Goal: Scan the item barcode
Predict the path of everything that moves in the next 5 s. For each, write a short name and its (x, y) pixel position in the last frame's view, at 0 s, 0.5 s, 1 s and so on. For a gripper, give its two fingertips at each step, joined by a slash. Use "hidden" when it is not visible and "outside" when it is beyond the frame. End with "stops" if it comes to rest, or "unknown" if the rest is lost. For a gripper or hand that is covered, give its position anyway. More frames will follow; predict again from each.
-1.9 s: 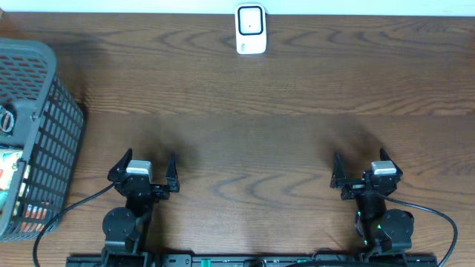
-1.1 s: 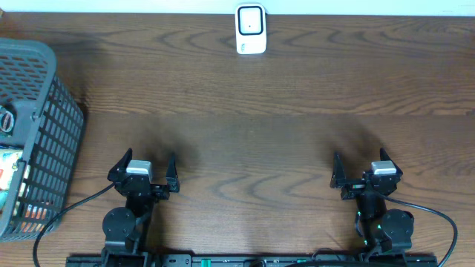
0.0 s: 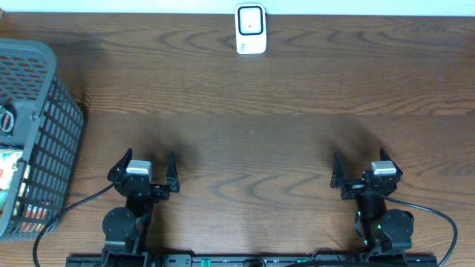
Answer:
robot's left gripper: (133, 150)/(173, 154) (133, 150)/(173, 154) (133, 150)/(173, 154) (133, 150)/(173, 154) (133, 150)/(173, 154) (133, 150)/(173, 154) (159, 151)/(193, 162) (180, 151)/(209, 178) (151, 140)/(191, 168) (136, 129)/(179, 137) (107, 90)/(160, 97)

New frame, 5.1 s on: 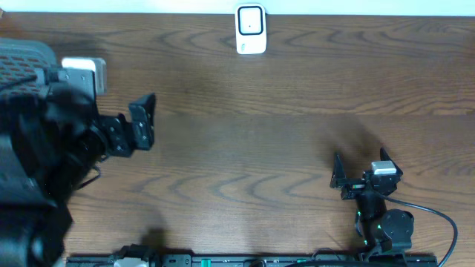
robot's left gripper: (96, 92)/(151, 96) (63, 33)/(122, 30) outside outside outside outside outside outside/(5, 178) outside/(3, 202) outside/(1, 191) (10, 186)/(33, 158)

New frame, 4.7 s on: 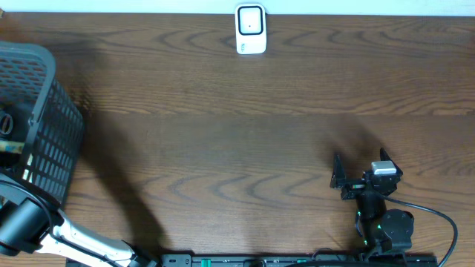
white snack bag: (6, 160) hidden hidden hidden hidden hidden hidden hidden (183, 55) (227, 79) (272, 103)
robot's left gripper: outside/(17, 174) (25, 169)/(47, 144) (13, 162)/(39, 141) (1, 145)/(34, 132) (12, 153)/(27, 148) (17, 136)/(19, 135) outside outside (184, 17)/(185, 16) (273, 78)/(275, 78) (287, 91)/(288, 91)

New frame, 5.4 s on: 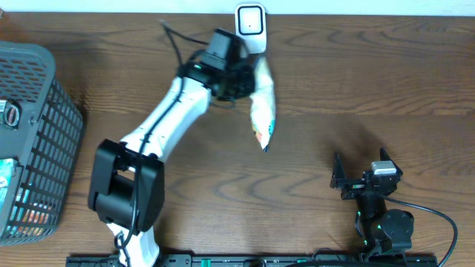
white snack bag: (263, 104) (229, 116) (229, 116) (229, 116) (231, 116) stops
robot's left gripper: (250, 87)/(251, 87) (189, 100)/(206, 98) (200, 89)/(217, 88) (219, 134)/(230, 135) (233, 134)/(244, 134) (253, 132)/(264, 132) (223, 98)/(233, 98) (217, 120)/(220, 120) (221, 100)/(223, 100) (246, 107)/(248, 107) (242, 111)/(251, 112)

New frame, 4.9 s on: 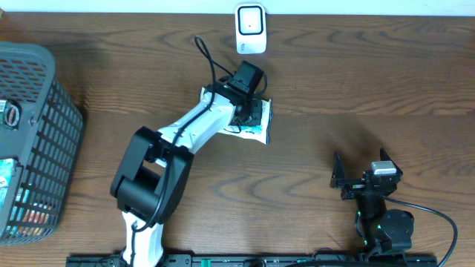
robot's left gripper: (245, 117)/(253, 117) (206, 70)/(224, 70) (139, 70)/(163, 69) outside/(40, 86) outside outside outside (3, 200)/(16, 168) (11, 206)/(24, 180) (19, 198)/(20, 197) outside

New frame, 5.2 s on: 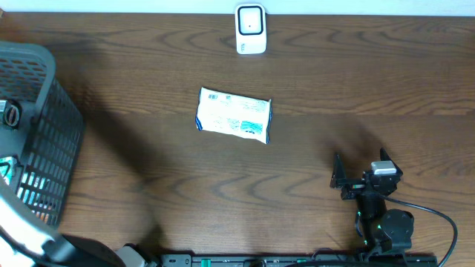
small teal packet: hidden hidden hidden hidden hidden hidden hidden (135, 60) (194, 80) (253, 101) (289, 113)
robot's left gripper: outside outside (15, 190)/(30, 156) (17, 200)/(30, 175) (24, 193)/(27, 187) outside (8, 84)/(9, 81) (183, 55)/(186, 54) (270, 70)/(275, 71) (278, 95)/(288, 98) (269, 81)/(284, 84)

